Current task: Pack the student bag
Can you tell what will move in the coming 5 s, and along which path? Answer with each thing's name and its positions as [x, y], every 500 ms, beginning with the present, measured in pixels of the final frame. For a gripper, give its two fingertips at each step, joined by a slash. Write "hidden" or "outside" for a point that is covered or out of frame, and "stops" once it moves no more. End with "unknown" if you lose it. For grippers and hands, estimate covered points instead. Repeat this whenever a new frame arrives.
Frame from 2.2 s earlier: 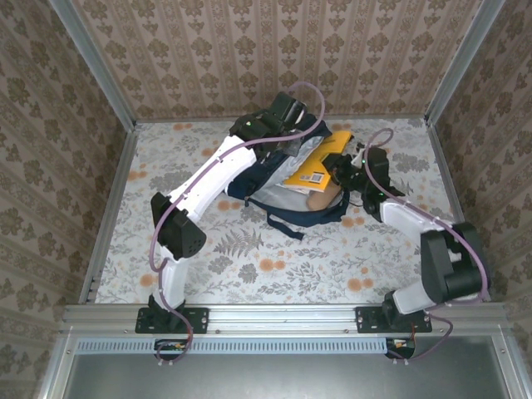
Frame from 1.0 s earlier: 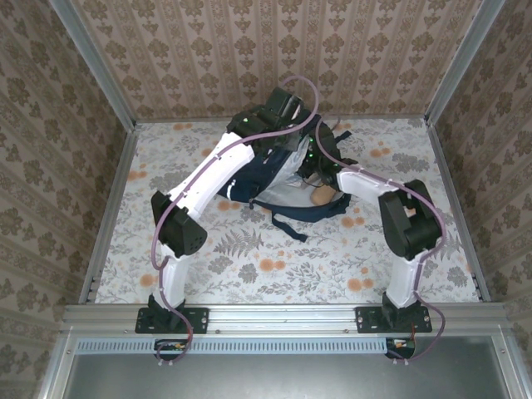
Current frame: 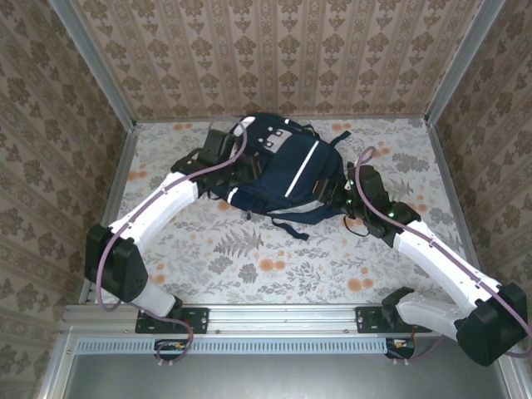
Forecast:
robot's left gripper: [238, 176]/[256, 171] [230, 210]/[242, 200] [237, 200]/[237, 200] stops
robot's right gripper: [318, 188]/[333, 195] [281, 210]/[298, 209] [251, 227]/[265, 222] [243, 224]/[254, 219] [248, 221]/[251, 220] [259, 213]/[260, 213] [262, 218]/[267, 217] [240, 221]/[249, 219] [242, 214]/[253, 212] [245, 213]/[253, 210] [249, 212]/[250, 211]

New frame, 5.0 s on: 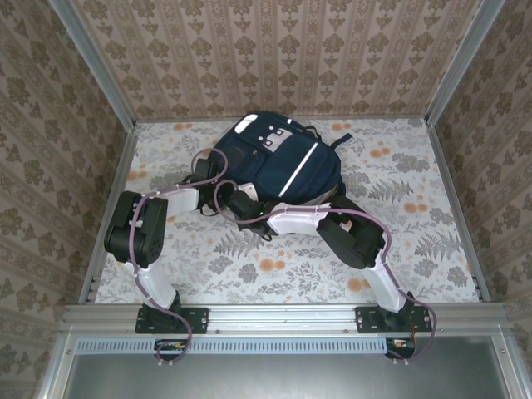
navy blue backpack: [279, 165] [279, 165] [279, 166] [276, 167] [265, 171] [258, 174] [257, 174] [257, 174] [254, 176] [248, 183] [240, 189]
robot's left gripper: [235, 197]/[235, 197] [236, 197]/[236, 197] [236, 197]/[236, 197] [230, 194]/[230, 194] [210, 195]/[210, 195] [205, 198]/[211, 190] [253, 230]/[260, 220] [276, 228]/[284, 216] [279, 223]/[279, 223] [236, 226]/[236, 226] [193, 226]/[194, 224]
robot's right gripper: [249, 212]/[250, 211] [249, 214]/[254, 213] [251, 213]/[252, 213] [268, 218]/[269, 218] [302, 223]/[302, 222] [304, 221]/[305, 221] [303, 223]/[304, 222] [304, 224]/[305, 224] [303, 223]/[304, 223] [306, 220]/[306, 220] [284, 224]/[285, 224]

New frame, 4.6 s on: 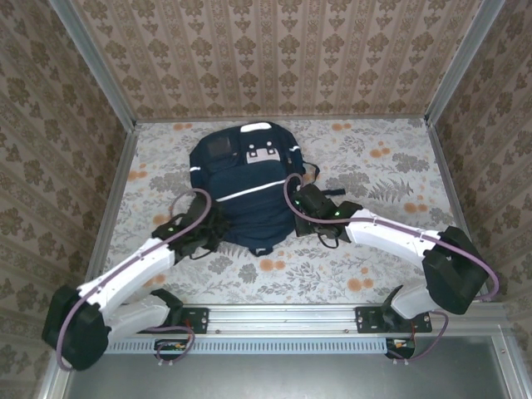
navy blue backpack: [247, 185] [240, 189] [240, 189] [240, 189] [239, 189] [238, 190] [241, 190] stops
robot's left gripper: [224, 226]/[224, 226] [190, 230]/[195, 220] [227, 248]/[236, 235] [254, 234]/[262, 219] [256, 226]/[256, 226] [238, 230]/[238, 230] [253, 225]/[253, 225] [257, 226]/[278, 205] [170, 193]/[196, 175] [149, 209]/[178, 201] [158, 195]/[186, 192]
robot's right gripper: [303, 219]/[304, 219] [284, 225]/[284, 225] [283, 225]/[284, 225] [283, 226]/[284, 225] [285, 223]/[285, 223] [292, 203]/[292, 203] [298, 193]/[302, 193] [327, 173]/[355, 175] [359, 187]/[392, 190] [361, 191]/[392, 193] [363, 185]/[392, 187]

